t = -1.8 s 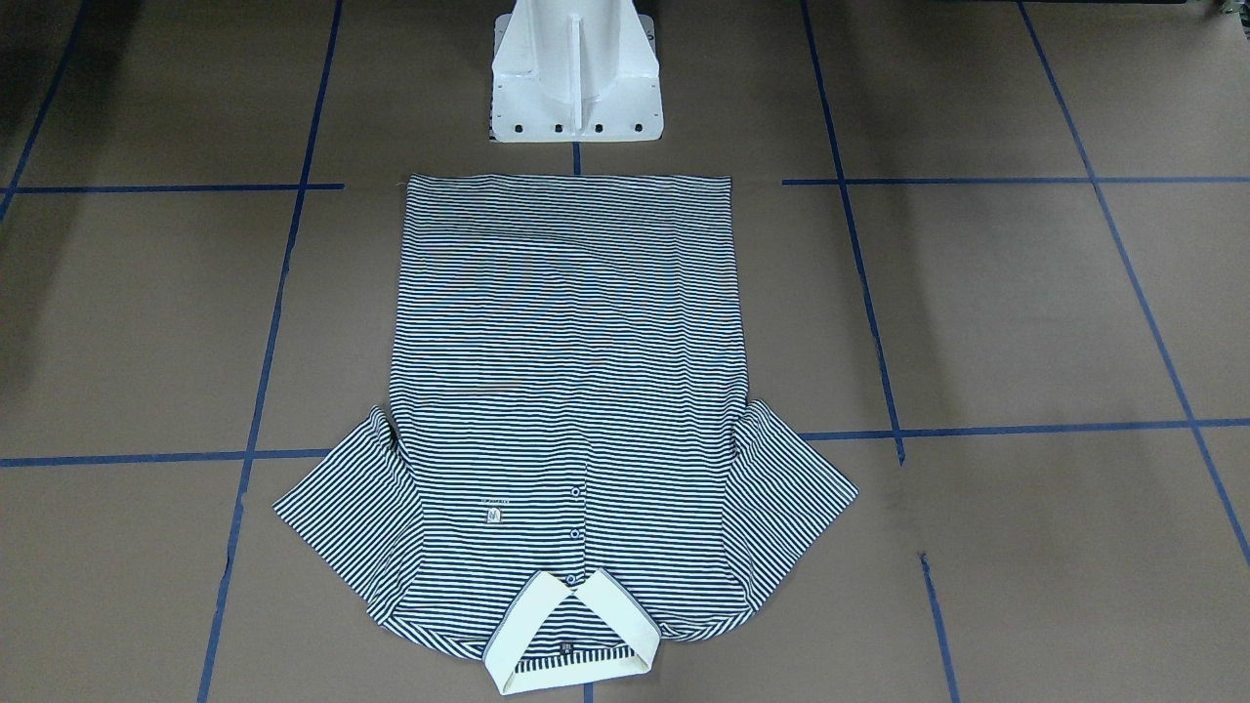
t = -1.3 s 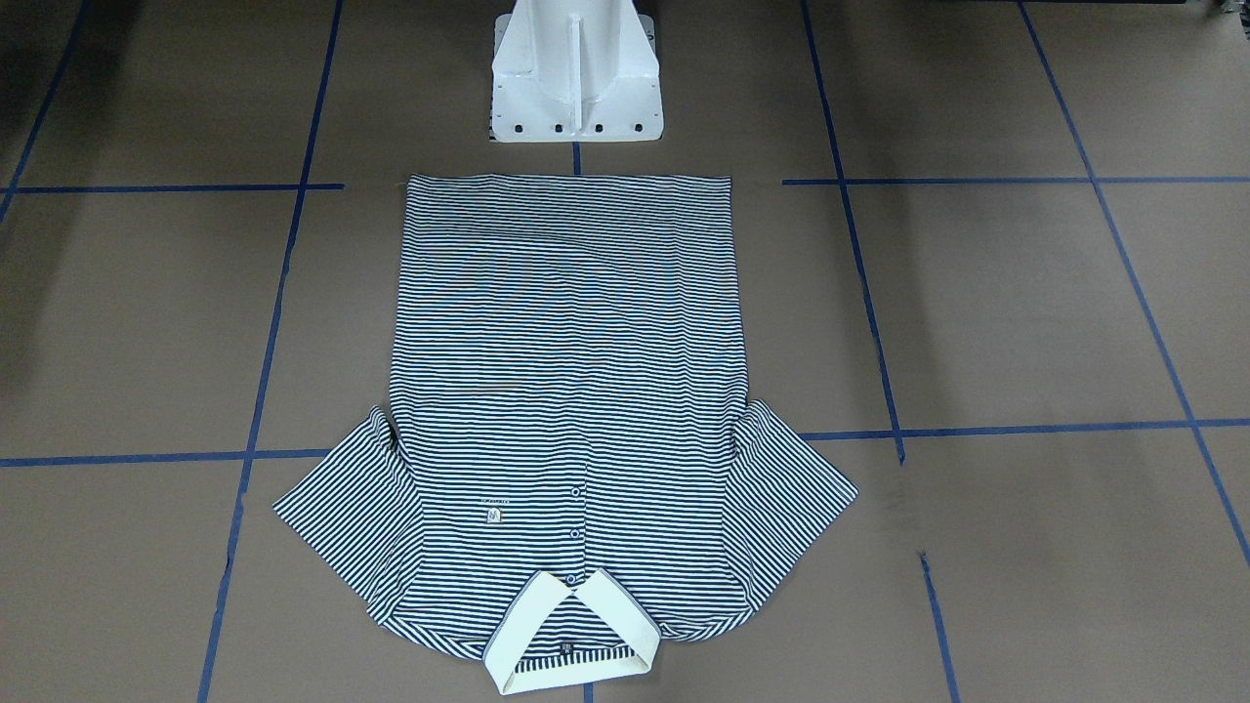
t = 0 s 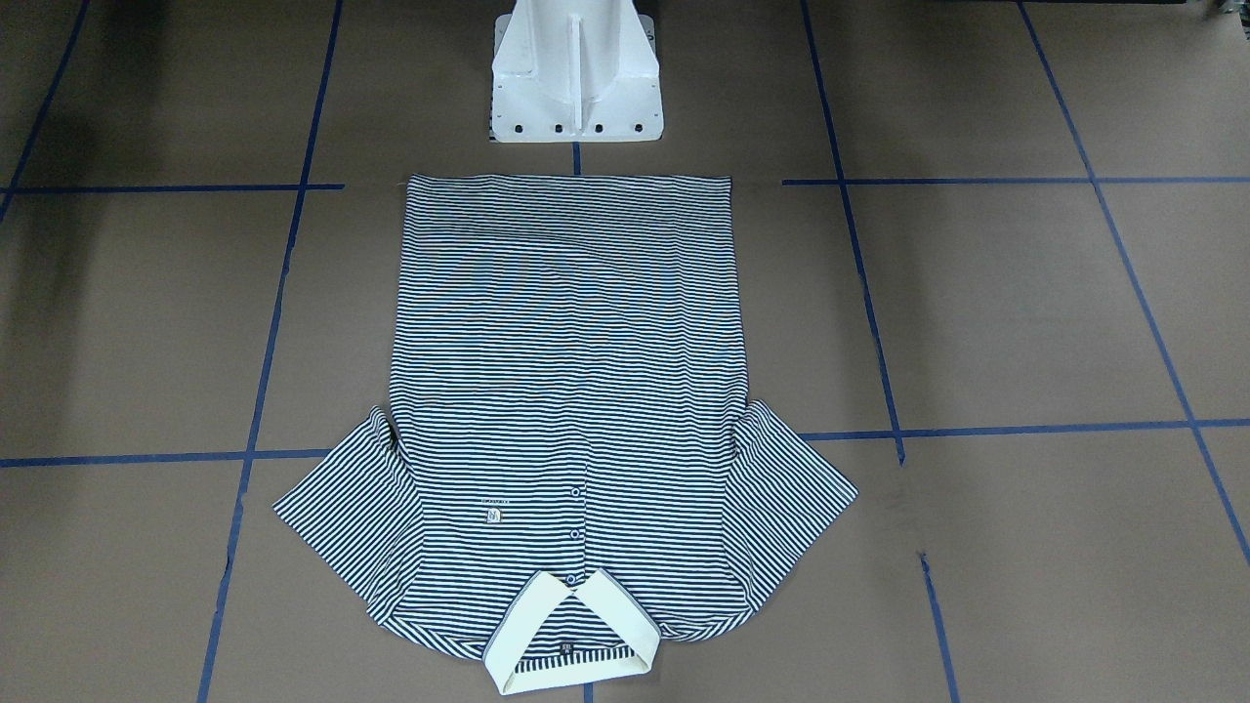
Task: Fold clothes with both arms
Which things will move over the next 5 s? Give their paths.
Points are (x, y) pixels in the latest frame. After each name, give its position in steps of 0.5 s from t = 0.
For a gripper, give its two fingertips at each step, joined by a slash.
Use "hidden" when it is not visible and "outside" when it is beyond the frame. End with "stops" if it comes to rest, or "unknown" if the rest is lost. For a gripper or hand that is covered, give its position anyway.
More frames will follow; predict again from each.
robot's left gripper: outside outside (1207, 410)/(1129, 372) (1127, 417)/(1064, 387) (1118, 419)/(1054, 388) stops
robot's right gripper: outside outside (95, 471)/(12, 483) (255, 514)/(203, 516) (287, 510)/(241, 511) (297, 506)/(252, 507) (305, 503)/(262, 504) (303, 504)/(263, 505) (296, 508)/(275, 508) (295, 509)/(295, 509) (381, 488)/(381, 488)

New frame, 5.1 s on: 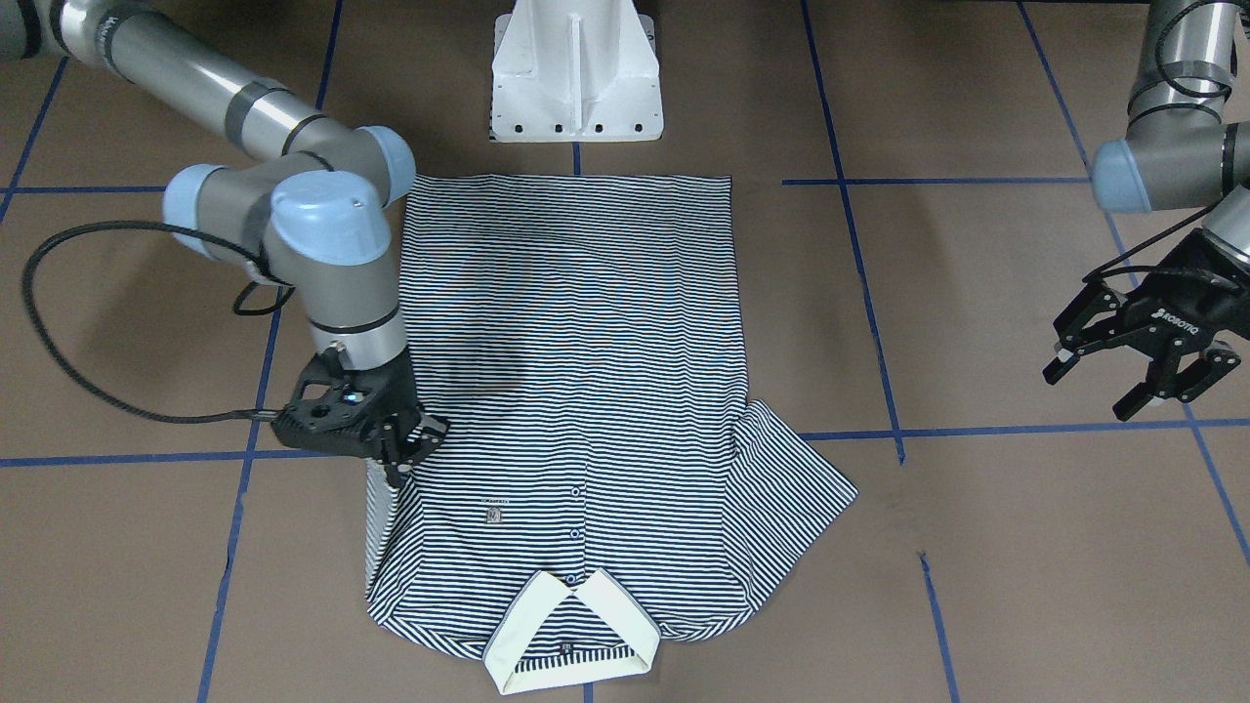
robot's left gripper: (1115, 415)/(1048, 381) (1116, 415)/(1048, 381) (1120, 416)/(1043, 376) (1040, 437)/(969, 409) (931, 475)/(887, 468) (882, 504)/(843, 503) (872, 505)/(833, 504) (862, 499)/(824, 498) (857, 498)/(827, 497) (828, 496)/(827, 495) (746, 491)/(744, 491)
robot's right gripper: (402, 484)/(402, 484) (507, 473)/(506, 473) (546, 473)/(502, 467) (457, 487)/(369, 490) (253, 482)/(160, 504) (210, 475)/(119, 501) stops

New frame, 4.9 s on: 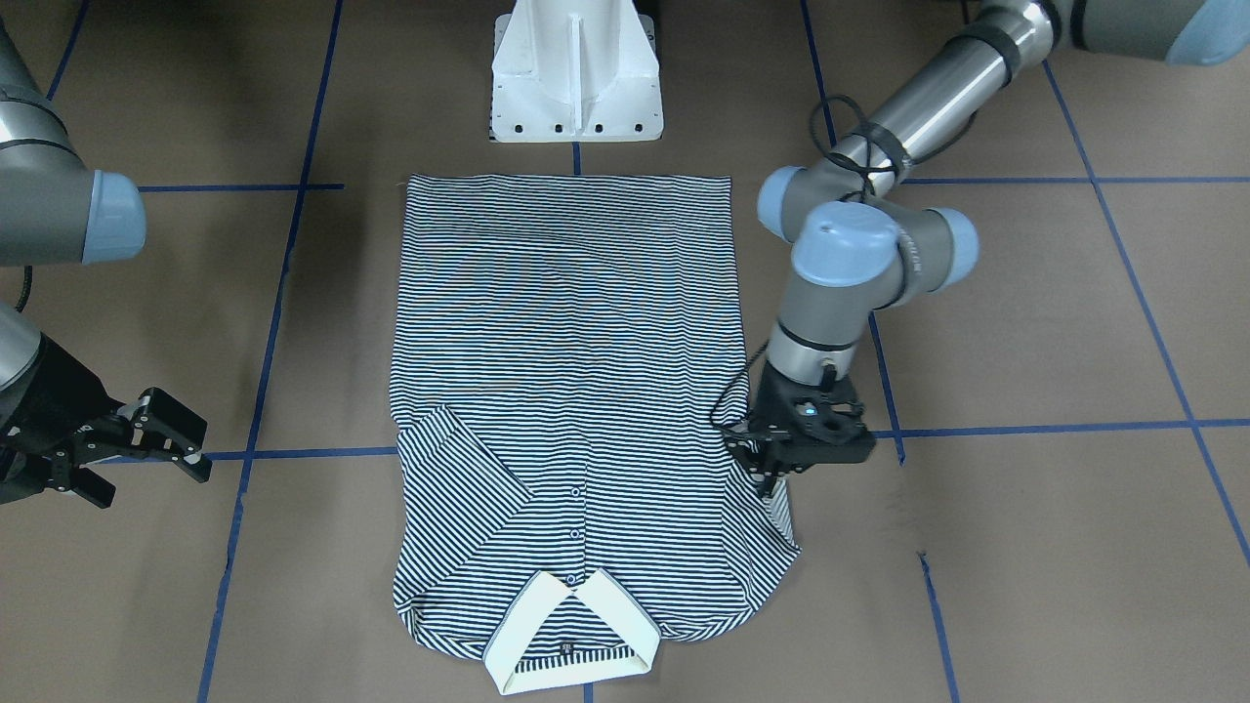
robot's left gripper: (762, 494)/(761, 494) (674, 487)/(672, 487) (665, 485)/(641, 486) (692, 442)/(618, 436) (707, 327)/(637, 312) (730, 220)/(669, 209) (730, 185)/(693, 183) (736, 183)/(699, 183) (730, 186)/(702, 186) (716, 187)/(713, 187) (707, 183)/(706, 183)
robot's right gripper: (205, 476)/(115, 500) (206, 476)/(116, 500) (210, 474)/(119, 499) (306, 416)/(224, 430) (394, 257)/(329, 263) (434, 197)/(384, 194) (441, 192)/(388, 190) (442, 191)/(388, 190) (442, 192)/(388, 190) (443, 190)/(389, 189) (442, 188)/(401, 183)

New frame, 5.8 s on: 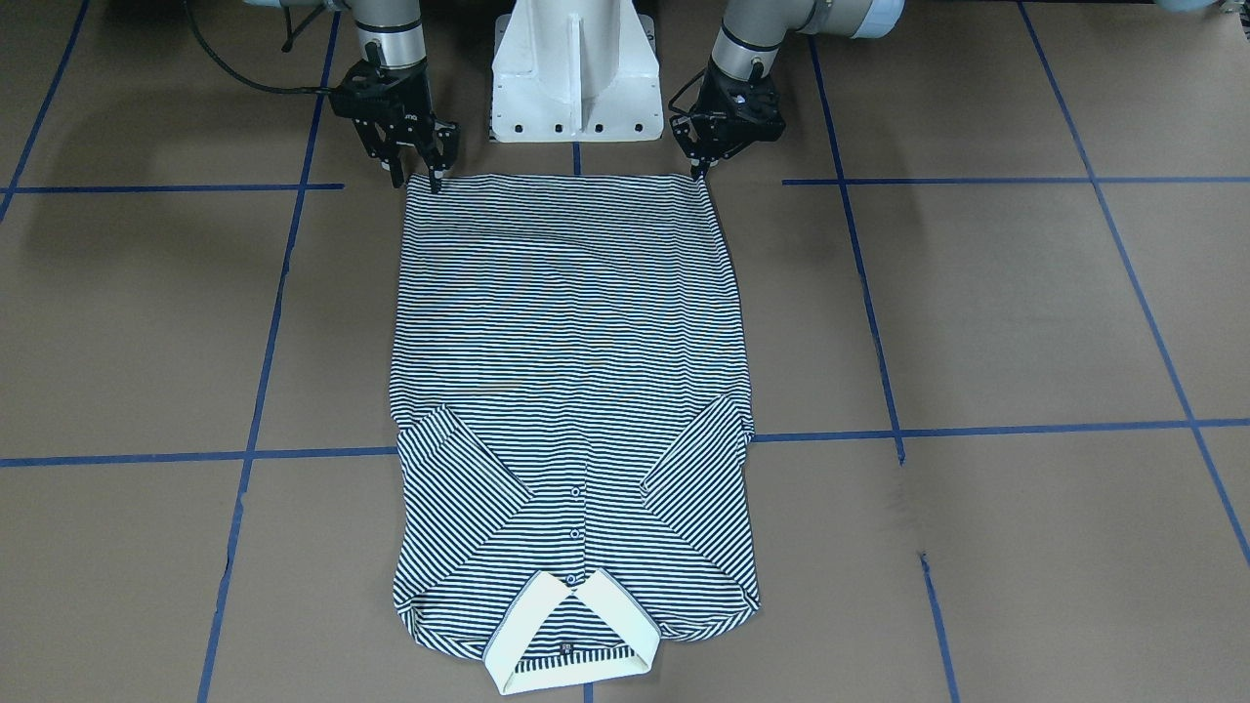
striped polo shirt with white collar: (572, 418) (572, 418) (572, 418) (570, 392) (564, 336) (559, 281) (565, 339) (571, 392) (572, 406) (574, 420) (574, 424)
robot's left gripper: (696, 179)/(695, 179) (696, 179)/(695, 179) (696, 179)/(695, 179) (694, 178)/(692, 178) (698, 121)/(696, 120) (715, 17)/(713, 17) (750, 129)/(748, 128) (786, 287)/(784, 287) (789, 418)/(787, 418) (786, 466)/(784, 466) (788, 466)/(768, 464)
robot's right gripper: (437, 195)/(402, 189) (434, 195)/(402, 190) (423, 195)/(414, 193) (419, 190)/(419, 190) (395, 131)/(394, 131) (354, 39)/(354, 39) (364, 130)/(363, 130) (341, 316)/(340, 316) (376, 464)/(375, 464) (377, 509)/(376, 509) (388, 518)/(351, 511)

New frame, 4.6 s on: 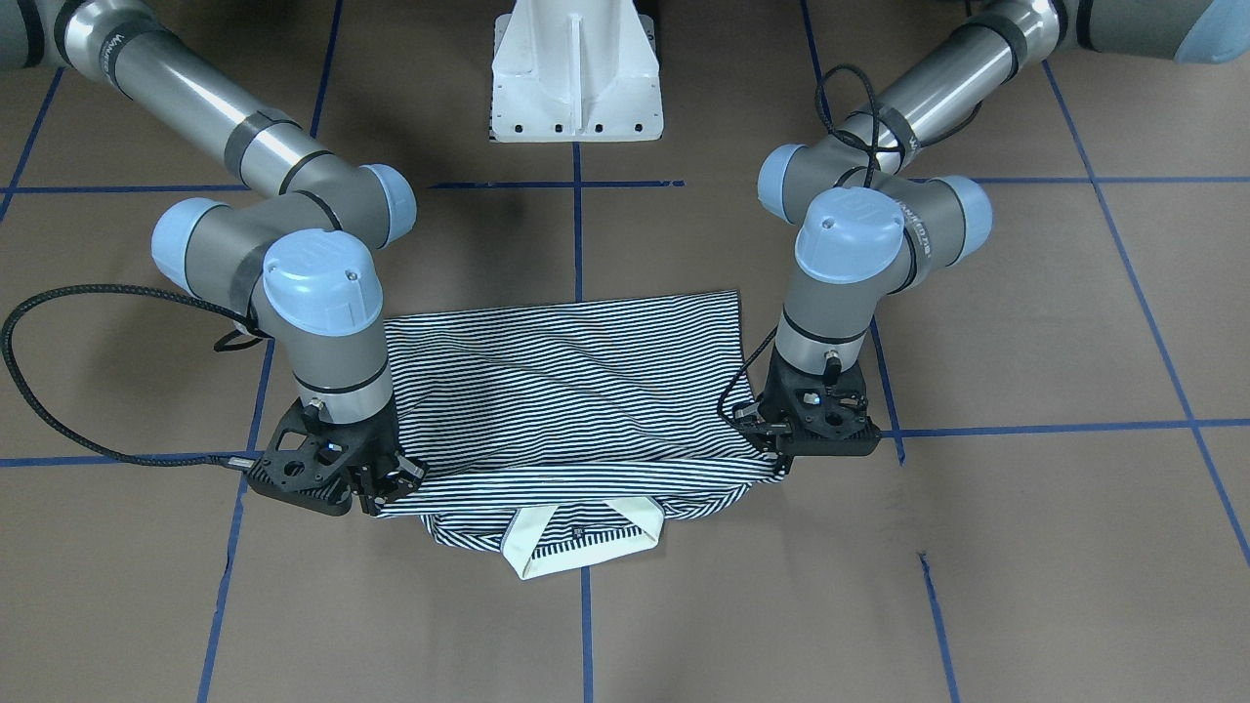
striped polo shirt with white collar: (574, 424) (574, 424) (573, 424) (572, 424) (572, 424) (572, 424) (572, 424) (624, 450) (688, 484) (734, 508) (734, 508)
robot's left gripper: (781, 469)/(779, 469) (797, 459)/(764, 454) (811, 403)/(739, 390) (774, 321)/(726, 315) (742, 304)/(719, 301) (737, 302)/(717, 300) (727, 298)/(725, 298) (790, 353)/(789, 353) (902, 498)/(900, 498) (952, 602)/(947, 601) (1003, 600)/(933, 589)
robot's right gripper: (376, 510)/(375, 510) (386, 520)/(333, 513) (313, 491)/(223, 499) (287, 479)/(195, 489) (284, 480)/(192, 490) (282, 480)/(190, 490) (281, 480)/(189, 489) (283, 480)/(191, 489) (290, 478)/(200, 486) (335, 471)/(249, 473) (474, 463)/(403, 448)

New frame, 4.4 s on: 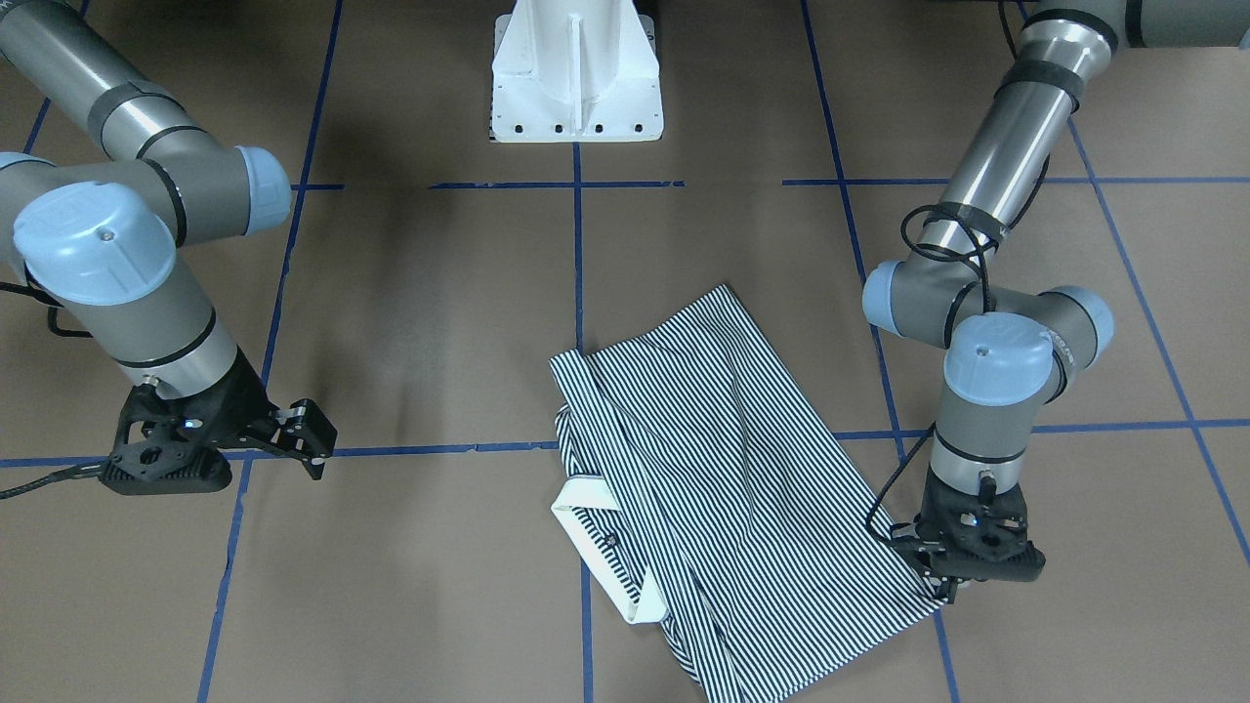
striped polo shirt with white collar: (734, 508) (734, 508) (734, 508) (734, 508) (736, 507) (742, 505) (710, 488) (657, 464) (604, 439) stops
robot's left gripper: (942, 593)/(940, 593) (991, 601)/(938, 593) (1018, 592)/(930, 577) (1019, 591)/(932, 576) (1019, 590)/(932, 576) (1019, 590)/(931, 576) (1014, 589)/(926, 573) (1009, 587)/(921, 571) (1005, 586)/(917, 570) (999, 583)/(912, 566) (993, 580)/(907, 562)
robot's right gripper: (317, 474)/(229, 478) (433, 460)/(356, 451) (568, 499)/(518, 480) (591, 516)/(548, 498) (584, 519)/(550, 503) (577, 512)/(575, 511) (538, 473)/(535, 472) (473, 385)/(470, 385) (462, 361)/(449, 360) (504, 335)/(438, 331) (551, 286)/(484, 288)

